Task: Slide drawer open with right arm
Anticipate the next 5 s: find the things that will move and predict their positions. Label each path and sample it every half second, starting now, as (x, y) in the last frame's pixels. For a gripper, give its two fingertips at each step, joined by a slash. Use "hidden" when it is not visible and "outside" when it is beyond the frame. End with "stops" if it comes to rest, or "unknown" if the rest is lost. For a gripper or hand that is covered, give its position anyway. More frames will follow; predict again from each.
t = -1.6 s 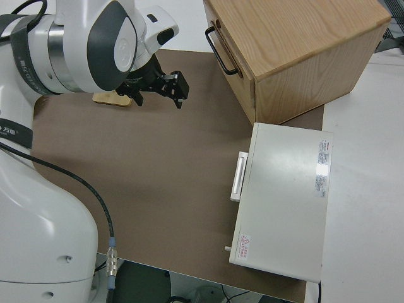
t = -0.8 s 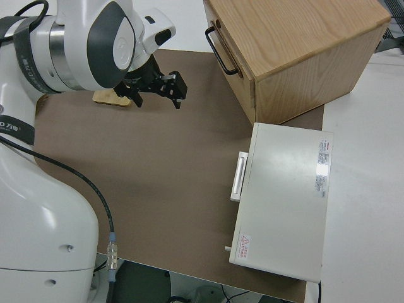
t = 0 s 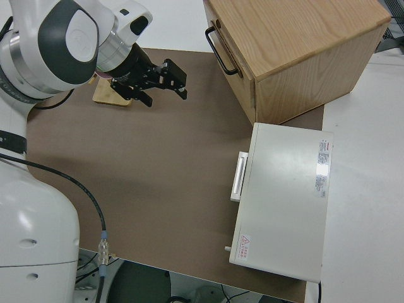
robot's right gripper: (186, 98)/(153, 105) (175, 83)/(151, 101) (179, 72)/(164, 96) (174, 48)/(169, 77) (172, 36)/(175, 66) (181, 37)/(185, 62) (195, 36)/(200, 60) (206, 38)/(211, 59) (210, 37)/(216, 57) (218, 35)/(221, 55) (219, 40)/(220, 46)

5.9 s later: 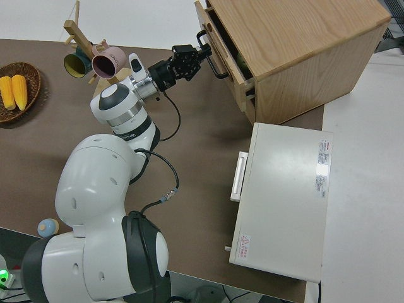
wooden drawer with black handle: (261, 38) (240, 48) (220, 58) (200, 68) (190, 72) stops
small green carton: (246, 60) (223, 70) (203, 80) (183, 90) (173, 94) stops
robot's right gripper: (209, 46)/(210, 50) (185, 58)/(187, 61) (164, 68)/(166, 72) (142, 80)/(144, 83) (134, 85)/(136, 88) (132, 85)/(136, 90) (120, 80)/(133, 96) (116, 82)/(126, 98) (104, 86)/(104, 101) (100, 89)/(83, 96) (115, 89)/(84, 86)

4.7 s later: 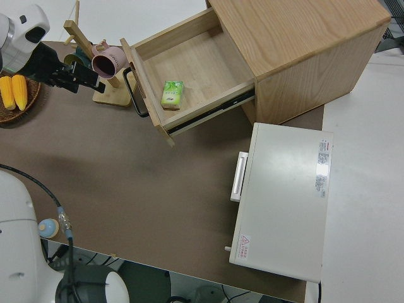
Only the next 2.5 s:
robot's right gripper: (103, 91)/(79, 91) (131, 93)/(98, 90) (162, 101)/(126, 97) (179, 109)/(142, 106) (182, 110)/(146, 107) (186, 105)/(150, 101)

